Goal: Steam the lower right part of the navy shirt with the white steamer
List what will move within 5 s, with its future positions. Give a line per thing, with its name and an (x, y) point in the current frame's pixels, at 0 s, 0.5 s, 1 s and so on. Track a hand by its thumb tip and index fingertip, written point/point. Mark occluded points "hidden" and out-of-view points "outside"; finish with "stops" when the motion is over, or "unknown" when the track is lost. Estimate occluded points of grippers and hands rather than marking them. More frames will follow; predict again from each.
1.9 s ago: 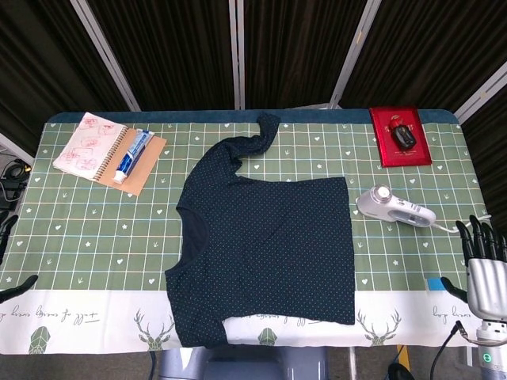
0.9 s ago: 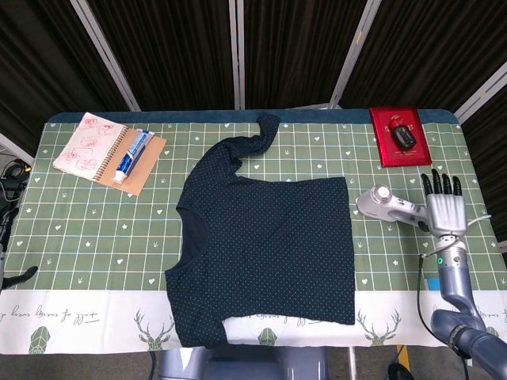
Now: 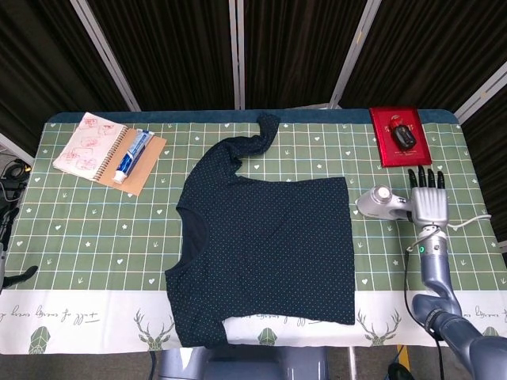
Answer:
white handheld steamer: (394, 207) (394, 207) (396, 205) (398, 200) (376, 203) (307, 232) (279, 255) (298, 251) (333, 241) (327, 250) (307, 267)
left robot hand: (37, 267)/(18, 208) (36, 267)/(18, 208) (37, 266)/(19, 208) (39, 267)/(21, 209) (39, 267)/(21, 209) (37, 267)/(18, 207) (37, 266)/(19, 208) (39, 267)/(21, 208) (42, 268)/(27, 210) stops
right robot hand: (409, 214)/(410, 169) (406, 213)/(405, 170) (407, 210)/(405, 177) (408, 206)/(404, 185) (389, 209)/(381, 190) (324, 231)/(309, 217) (293, 250)/(278, 238) (312, 247)/(296, 234) (348, 241)/(332, 225) (341, 250)/(324, 234) (320, 264)/(304, 251)

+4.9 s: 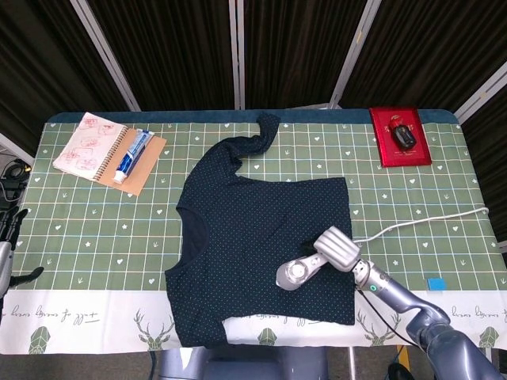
white handheld steamer: (309, 264) (295, 284) (319, 264) (334, 250) (309, 271) (304, 277) (331, 260) (366, 222) (384, 206) (394, 208) (396, 208)
right robot hand: (322, 262)/(306, 248) (308, 278)/(291, 268) (331, 262)/(314, 249) (346, 250)/(330, 235) (320, 268)/(304, 256) (315, 274)/(298, 262) (342, 260)/(325, 243) (380, 227)/(365, 206) (397, 212)/(387, 186) (401, 213)/(398, 181) (406, 218)/(401, 173)

